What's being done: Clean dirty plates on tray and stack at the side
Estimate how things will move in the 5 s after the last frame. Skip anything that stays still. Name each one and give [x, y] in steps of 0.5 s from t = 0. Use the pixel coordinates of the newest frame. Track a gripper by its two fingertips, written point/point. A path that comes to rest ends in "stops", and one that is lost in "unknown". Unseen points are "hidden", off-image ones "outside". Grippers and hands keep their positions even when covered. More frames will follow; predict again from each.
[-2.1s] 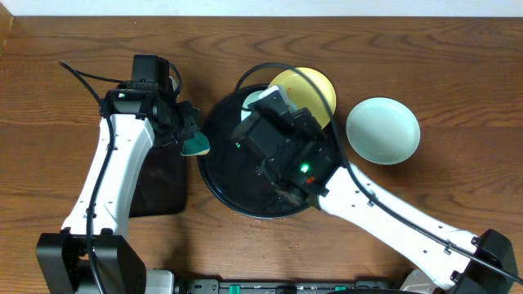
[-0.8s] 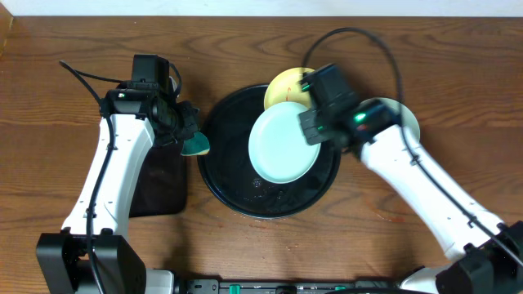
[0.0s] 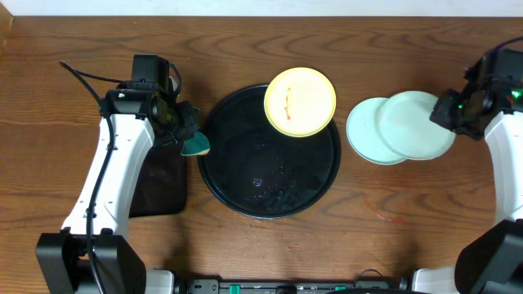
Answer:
mint green plate: [416, 125] [421, 129] [426, 132] [412, 133] [386, 131] stops
yellow plate: [300, 102] [300, 102] [300, 102] [300, 102] [300, 102] [300, 102] [300, 102] [297, 109] [283, 130] [266, 155] [266, 157]
green and yellow sponge: [195, 141] [195, 141] [195, 141] [195, 141] [195, 141] [195, 141] [195, 141] [195, 141] [196, 141] [206, 140] [232, 150]
robot's left gripper: [189, 131]/[192, 130] [189, 131]/[192, 130] [189, 131]/[192, 130] [189, 131]/[192, 130] [189, 131]/[192, 130] [189, 131]/[192, 130] [189, 131]/[192, 130] [189, 131]/[192, 130] [189, 131]/[192, 130] [202, 129]/[205, 128] [240, 144]/[242, 144]
robot's right gripper: [441, 116]/[441, 116] [423, 124]/[430, 128] [399, 131]/[410, 134] [364, 137]/[375, 138] [349, 128]/[361, 128] [345, 100]/[359, 100] [323, 89]/[336, 88] [329, 99]/[329, 99] [312, 125]/[312, 125] [301, 148]/[301, 148] [300, 154]/[300, 154]

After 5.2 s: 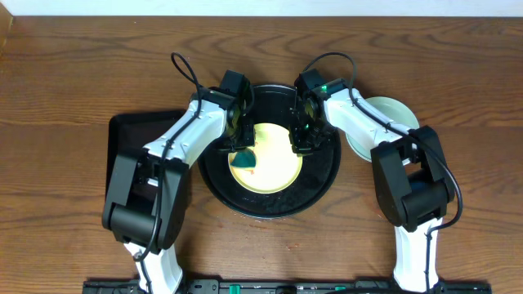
green and yellow sponge: [243, 154] [249, 158] [274, 161] [250, 167] [267, 166] [265, 166] [262, 167] [254, 157] [260, 168] [255, 156] [254, 165]
robot's left gripper: [243, 148]/[245, 148] [252, 154]/[254, 154] [272, 154]/[274, 154] [246, 164]/[248, 163] [268, 159]/[270, 159] [231, 155]/[233, 155] [259, 162]/[261, 162] [252, 146]/[254, 145] [256, 167]/[258, 167] [256, 148]/[258, 148] [247, 164]/[249, 164]

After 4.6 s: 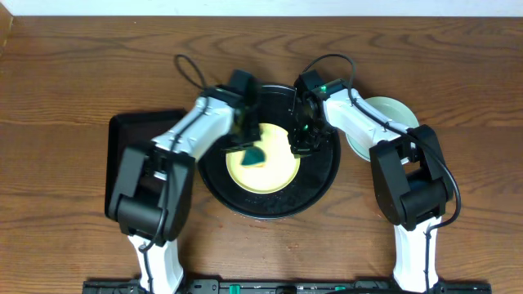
yellow plate: [263, 158] [263, 158] [262, 158] [262, 158] [284, 131] [293, 114] [304, 95] [306, 100] [322, 126] [382, 117] [387, 130]
green and yellow sponge: [253, 153] [254, 168] [256, 149] [220, 136] [212, 129] [212, 129] [212, 129] [212, 129] [212, 129] [212, 129] [204, 130]
robot's left gripper: [245, 147]/[247, 147] [256, 164]/[258, 164] [250, 143]/[252, 142] [218, 125]/[220, 125] [208, 118]/[210, 118] stops
robot's right gripper: [298, 156]/[298, 156] [298, 156]/[298, 156] [298, 157]/[298, 157] [298, 157]/[298, 157] [319, 121]/[319, 121] [318, 108]/[318, 108] [332, 94]/[332, 94] [328, 103]/[328, 103] [357, 120]/[357, 120] [429, 130]/[429, 130] [419, 137]/[428, 141]

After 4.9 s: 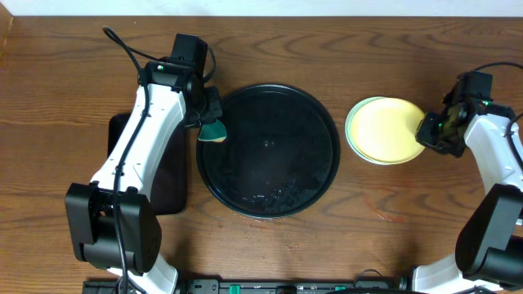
green and yellow sponge: [212, 129] [174, 137] [148, 152] [154, 159] stops
robot's left gripper: [208, 118]/[210, 117] [167, 125]/[170, 125] [144, 144]/[147, 143] [147, 153]/[157, 150] [143, 151]/[156, 147] [122, 129]/[154, 120] stops
robot's right gripper: [424, 139]/[428, 141] [396, 126]/[415, 134] [348, 115]/[377, 117] [345, 117]/[375, 118] [346, 121]/[377, 121] [365, 80]/[412, 79] [396, 95]/[452, 92] [415, 92]/[475, 91] [396, 137]/[447, 135] [391, 163]/[436, 164] [387, 166]/[431, 167]

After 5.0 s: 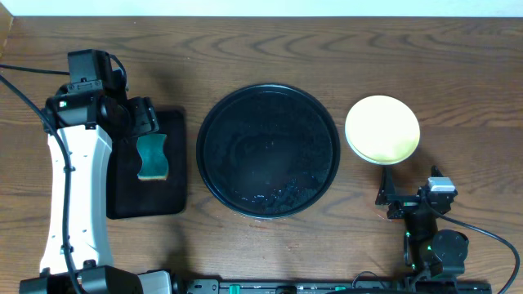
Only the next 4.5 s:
robot's left gripper: [122, 129]/[154, 120] [122, 129]/[155, 120] [120, 126]/[153, 116] [126, 126]/[161, 121] [139, 160]/[174, 159] [147, 167]/[181, 169] stops

